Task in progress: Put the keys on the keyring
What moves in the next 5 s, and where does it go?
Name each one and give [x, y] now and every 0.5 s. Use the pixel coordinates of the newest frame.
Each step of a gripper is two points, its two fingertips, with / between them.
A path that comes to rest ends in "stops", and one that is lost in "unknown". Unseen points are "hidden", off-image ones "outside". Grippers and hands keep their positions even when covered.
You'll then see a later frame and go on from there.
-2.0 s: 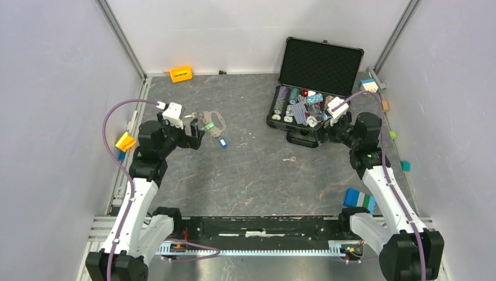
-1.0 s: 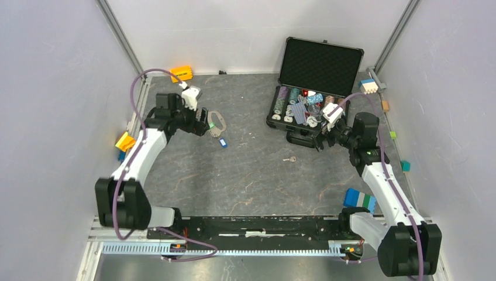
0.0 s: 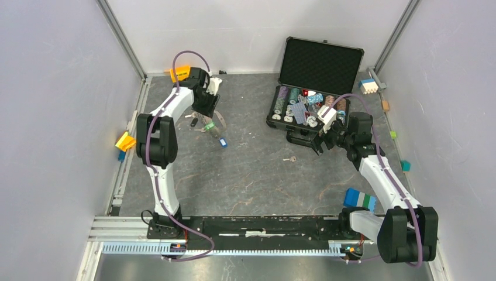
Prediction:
metal keyring with tagged keys: [212, 127] [212, 127] [212, 127] [222, 134] [234, 144] [247, 161] [253, 166] [266, 165] stops
robot's left gripper: [205, 114]/[212, 117] [205, 118]/[208, 119] [205, 119]/[207, 120] [205, 123]/[205, 123] [226, 122]/[226, 122] [251, 159]/[251, 159] [257, 156]/[257, 156] [258, 155]/[260, 159] [269, 146]/[271, 152] [274, 161]/[275, 167] [277, 169]/[277, 174]
robot's right gripper: [307, 142]/[320, 125] [307, 142]/[320, 126] [307, 142]/[320, 126] [307, 142]/[320, 126] [301, 142]/[314, 125] [276, 149]/[281, 132] [269, 154]/[272, 138] [279, 151]/[284, 135] [291, 151]/[298, 137] [301, 153]/[308, 140] [303, 154]/[310, 141]

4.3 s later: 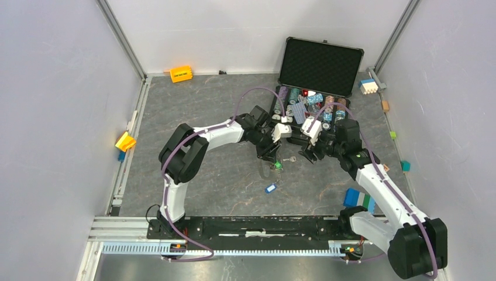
metal keyring with tagged keys: [269, 167] [269, 167] [269, 167] [269, 167] [269, 167] [269, 167] [268, 168] [268, 168] [267, 168] [267, 166] [270, 157]
robot's left gripper: [275, 157]/[276, 162] [275, 169]/[275, 174] [280, 167]/[278, 173] [282, 165]/[280, 170] [286, 165]/[283, 170] [285, 167]/[283, 172] [283, 169]/[282, 171] [280, 170]/[279, 171] [279, 170]/[279, 170] [281, 163]/[281, 163] [277, 151]/[277, 151]
robot's right gripper: [299, 151]/[306, 138] [303, 154]/[310, 141] [305, 153]/[313, 140] [309, 150]/[318, 139] [317, 150]/[326, 140] [319, 153]/[329, 143] [319, 153]/[329, 143] [319, 153]/[328, 143] [319, 154]/[328, 144] [311, 154]/[319, 142] [288, 146]/[292, 132]

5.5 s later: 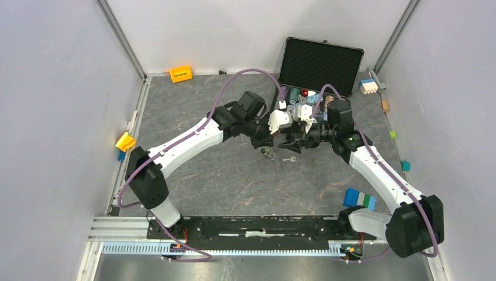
metal keyring with tagged keys: [267, 151] [267, 145] [267, 148] [266, 150] [266, 153] [264, 158] stops
robot's left gripper: [273, 145]/[273, 145] [269, 134]/[269, 134] [268, 131]/[268, 131] [267, 133]/[267, 133] [259, 132]/[262, 143] [258, 141]/[254, 154] [262, 154]/[259, 164] [264, 150]/[262, 158] [264, 154]/[263, 158] [264, 155]/[264, 155] [263, 151]/[263, 151]
robot's right gripper: [278, 145]/[280, 132] [276, 149]/[280, 132] [272, 147]/[277, 134] [275, 137]/[275, 137] [276, 144]/[276, 144] [274, 152]/[274, 152] [273, 153]/[273, 153] [274, 152]/[274, 152] stops

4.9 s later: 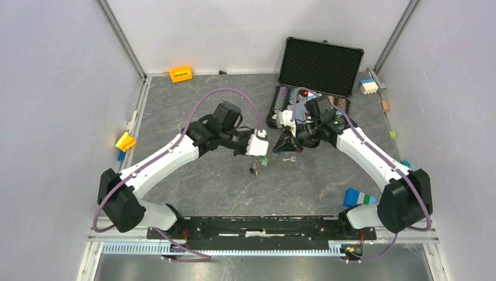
metal keyring with tagged keys: [262, 161] [264, 161] [260, 160] [264, 162] [267, 166] [268, 165] [269, 166] [269, 163] [274, 161] stops
robot's left gripper: [263, 151]/[263, 151] [266, 142]/[266, 142] [261, 146]/[261, 146] [265, 151]/[265, 151] [268, 155]/[268, 155] [269, 155]/[269, 155] [270, 155]/[270, 155] [270, 153]/[270, 153] [267, 145]/[268, 152] [263, 143]/[263, 151] [259, 141]/[259, 149]
robot's right gripper: [273, 149]/[273, 149] [273, 146]/[274, 128] [277, 136]/[277, 125] [271, 150]/[271, 146] [271, 152]/[270, 149] [272, 155]/[271, 152] [271, 156]/[270, 154] [271, 151]/[271, 151] [274, 147]/[274, 147] stops

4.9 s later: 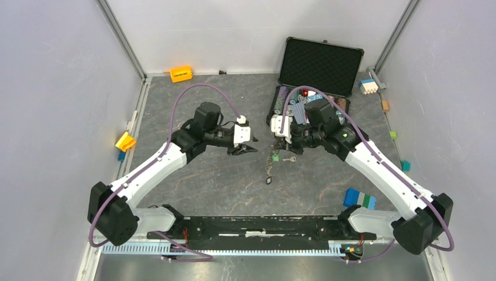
robot's left gripper: [258, 142]/[258, 150] [265, 141]/[264, 149] [271, 140]/[270, 147] [276, 141]/[275, 145] [275, 143]/[275, 146] [275, 143]/[275, 143] [271, 135]/[271, 135] [270, 144]/[270, 144] stops
robot's right gripper: [274, 147]/[274, 147] [280, 139]/[280, 139] [284, 140]/[284, 140] [277, 146]/[277, 146] [277, 146]/[277, 146] [277, 148]/[277, 143] [281, 144]/[282, 136] [274, 150]/[274, 142] [272, 150]/[272, 147] stops

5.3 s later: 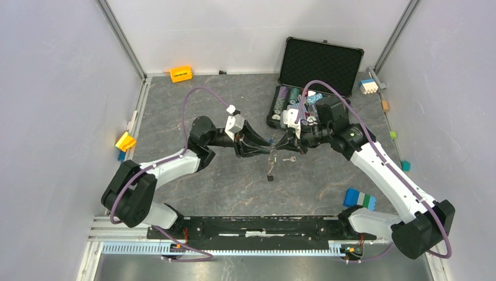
metal keyring with tagged keys: [272, 156] [273, 158] [272, 157] [271, 157] [270, 156] [268, 158] [261, 157] [260, 158] [256, 159] stops
robot's left gripper: [271, 145]/[270, 150] [270, 140]/[269, 146] [271, 146]/[270, 151] [272, 147]/[272, 150] [273, 149]/[273, 149] [272, 150]/[272, 150] [260, 142]/[260, 142] [259, 146]/[259, 146] [255, 150]/[255, 150] stops
robot's right gripper: [275, 147]/[275, 147] [275, 147]/[275, 147] [275, 147]/[275, 147] [275, 148]/[275, 148] [274, 149]/[274, 149] [275, 152]/[275, 143] [290, 154]/[294, 142] [290, 159]/[294, 149] [291, 157]/[294, 145] [292, 160]/[291, 151] [292, 157]/[292, 155]

